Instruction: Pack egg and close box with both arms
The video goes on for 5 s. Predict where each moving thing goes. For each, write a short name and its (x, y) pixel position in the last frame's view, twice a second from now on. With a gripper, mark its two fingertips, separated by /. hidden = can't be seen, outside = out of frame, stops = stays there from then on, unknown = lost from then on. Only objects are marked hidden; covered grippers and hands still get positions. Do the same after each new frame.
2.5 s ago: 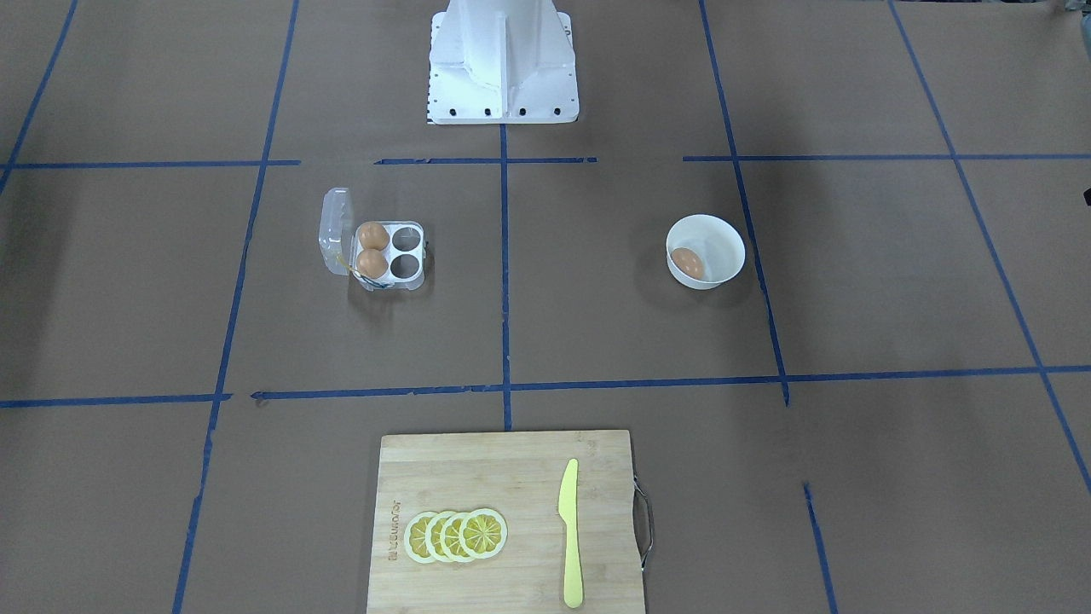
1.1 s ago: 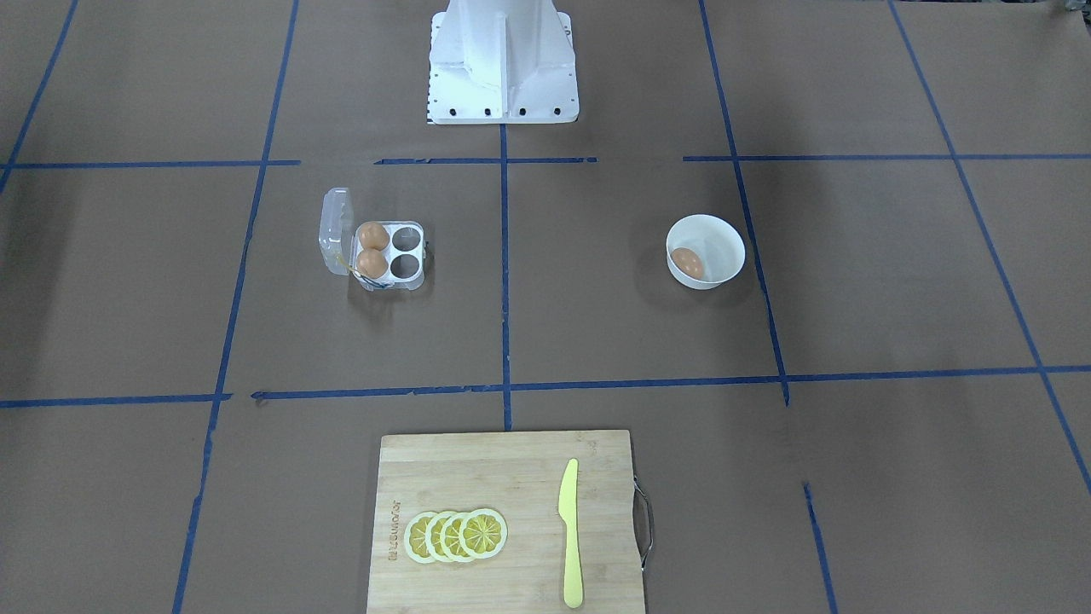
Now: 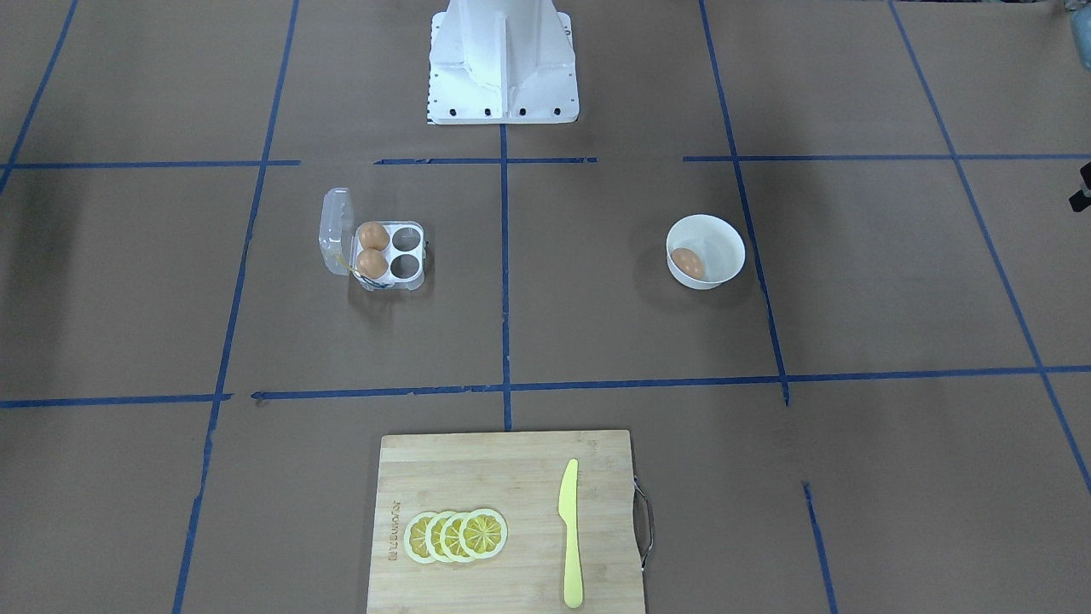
robot's left gripper: outside/(1075, 206) (1016, 242)/(962, 242) (849, 250)/(802, 257) (780, 256)/(737, 264) (733, 255)/(696, 263) (724, 259)/(687, 267) (718, 255)/(682, 262) stops

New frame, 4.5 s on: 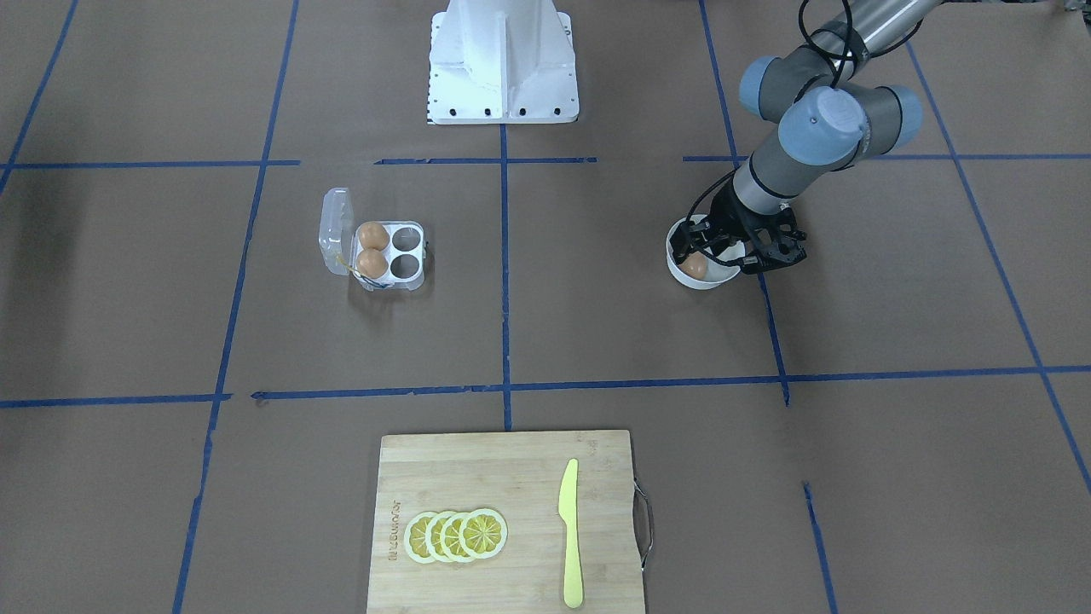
brown egg: (694, 266) (695, 266) (694, 254) (693, 240) (692, 227) (606, 231) (510, 237) (427, 242) (411, 243) (396, 244) (400, 255)
robot's left gripper: (712, 253)/(678, 260) (709, 258)/(677, 263) (703, 257)/(679, 261) (706, 245)/(681, 248) (707, 220)/(681, 223) (603, 226)/(575, 227) (492, 238)/(463, 235) (437, 240)/(408, 235) (419, 236)/(389, 231) (418, 236)/(387, 231) (429, 236)/(377, 227)

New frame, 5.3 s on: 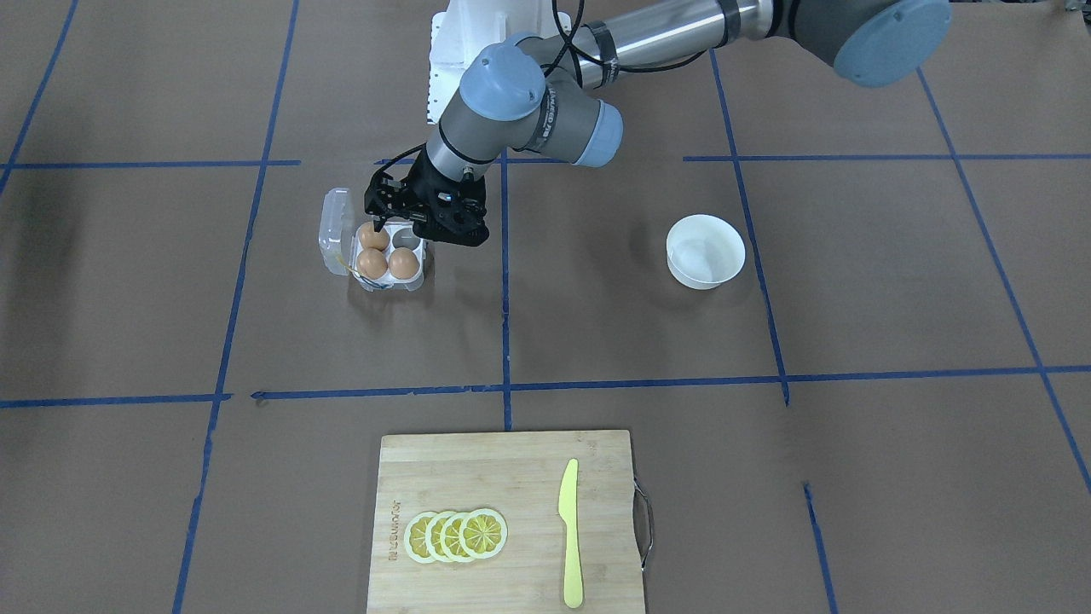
robot's left gripper: (434, 238)/(381, 228) (534, 264)/(480, 254) (707, 323)/(650, 306) (830, 338)/(770, 316) (979, 304)/(914, 282) outside/(1065, 254) outside outside outside outside outside
robot's right gripper: outside (21, 302)/outside (249, 285)/(192, 291) (425, 247)/(368, 250) (435, 206)/(372, 211) (225, 236)/(154, 240) outside outside outside outside outside

